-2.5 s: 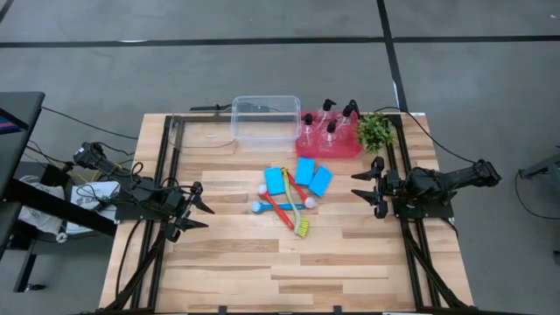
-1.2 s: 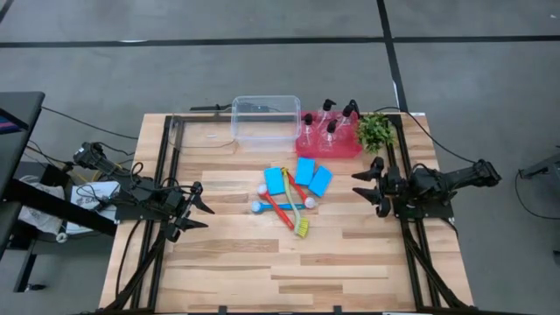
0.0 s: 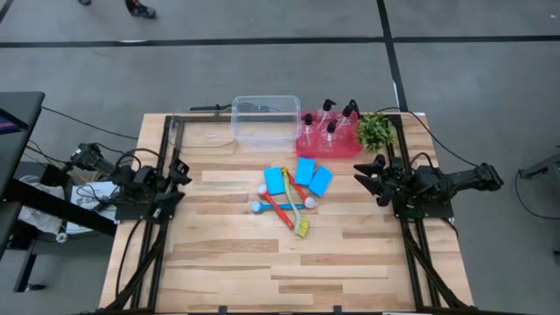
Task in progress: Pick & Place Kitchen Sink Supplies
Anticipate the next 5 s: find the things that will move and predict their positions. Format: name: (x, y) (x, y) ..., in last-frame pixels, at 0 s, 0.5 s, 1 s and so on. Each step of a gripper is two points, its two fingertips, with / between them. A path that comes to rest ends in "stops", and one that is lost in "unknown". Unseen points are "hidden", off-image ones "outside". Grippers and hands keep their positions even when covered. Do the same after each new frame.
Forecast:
left gripper: (185, 193)/(193, 180) (197, 189)/(202, 176) (208, 184)/(211, 173) (222, 181)/(224, 170) (250, 183)/(250, 172) (267, 185)/(267, 174) (268, 196)/(269, 185) (271, 204)/(270, 193) (273, 205)/(272, 195) (275, 206)/(275, 196) (277, 207)/(279, 198)
right gripper: (353, 176)/(353, 166) (355, 175)/(355, 164) (357, 173)/(356, 162) (356, 174)/(355, 162) (344, 182)/(346, 169) (334, 192)/(337, 180) (331, 198)/(334, 186) stops

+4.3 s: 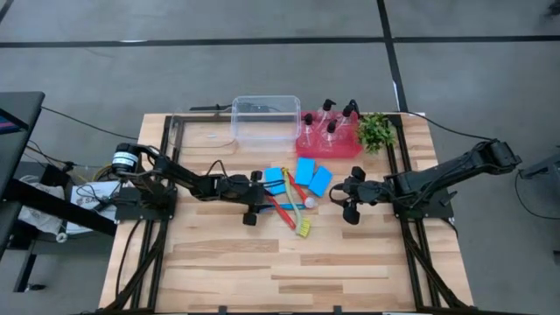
blue dish brush: (278, 207) (278, 207) (277, 208) (276, 210) (275, 211) (274, 212) (274, 212) (274, 212) (273, 217) stops

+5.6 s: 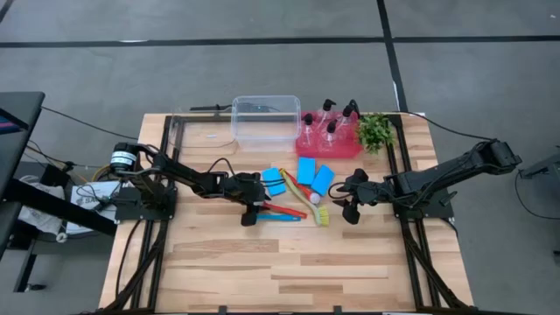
red dish brush: (282, 209) (281, 208) (279, 206) (275, 185) (271, 160) (267, 138) (267, 123) (266, 113) (266, 121) (267, 130) (267, 131)
left gripper: (270, 208)/(271, 199) (270, 207)/(271, 201) (270, 207)/(270, 202) (265, 189)/(265, 184) (259, 166)/(259, 161) (255, 148)/(255, 142) (256, 134)/(255, 129) (257, 124)/(255, 119) (260, 128)/(258, 121) (263, 132)/(260, 124) (268, 166)/(268, 157)

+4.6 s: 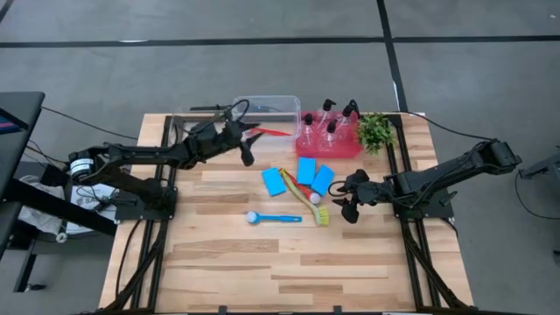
left gripper: (263, 133)/(261, 124) (270, 174)/(269, 166) (274, 198)/(274, 191) (275, 209)/(275, 202) (268, 219)/(270, 212) (261, 225)/(264, 217) (264, 223)/(266, 215) (266, 220)/(269, 211) (263, 219)/(264, 210) (261, 219)/(263, 210) (265, 222)/(266, 213)
right gripper: (332, 201)/(335, 190) (332, 201)/(335, 190) (332, 201)/(335, 190) (330, 201)/(335, 189) (325, 200)/(329, 189) (321, 202)/(325, 192) (322, 204)/(325, 194) (324, 209)/(326, 199) (326, 210)/(328, 200) (325, 212)/(328, 202) (322, 213)/(326, 204)

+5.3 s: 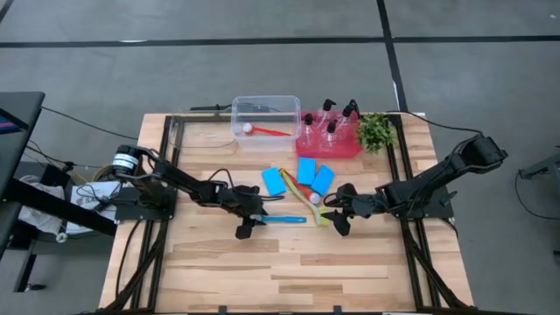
blue dish brush: (278, 219) (279, 222) (278, 223) (274, 222) (273, 222) (274, 221) (277, 223) (271, 181) (265, 134) (270, 122) (269, 126)
left gripper: (267, 224)/(269, 214) (269, 223)/(269, 217) (267, 222)/(268, 217) (266, 218)/(267, 215) (265, 219)/(268, 213) (266, 221)/(268, 213) (267, 218)/(268, 213) (259, 178)/(259, 174) (253, 136)/(251, 132) (260, 121)/(258, 116) (258, 123)/(258, 116)

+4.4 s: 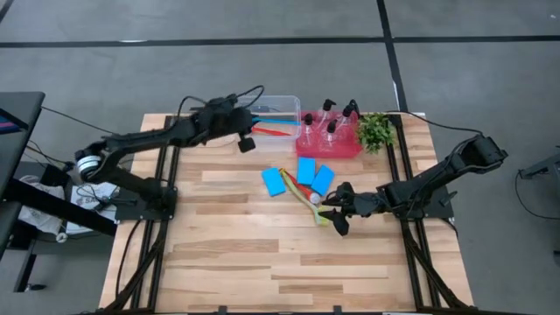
blue dish brush: (270, 121) (269, 125) (269, 129) (268, 133) stops
left gripper: (261, 121)/(258, 116) (259, 122)/(258, 116) (257, 124)/(258, 117) (255, 125)/(257, 117) (255, 128)/(258, 117) (263, 138)/(265, 126) (274, 166)/(275, 155) (268, 192)/(271, 182) (257, 197)/(259, 187) (246, 202)/(248, 193) (238, 201)/(240, 193)
right gripper: (318, 214)/(321, 203) (317, 213)/(321, 202) (316, 212)/(320, 202) (316, 212)/(319, 201) (316, 212)/(319, 201) (316, 210)/(319, 200) (315, 209)/(318, 200) (310, 212)/(314, 201) (300, 214)/(304, 201) (294, 215)/(299, 202) (289, 214)/(295, 202)

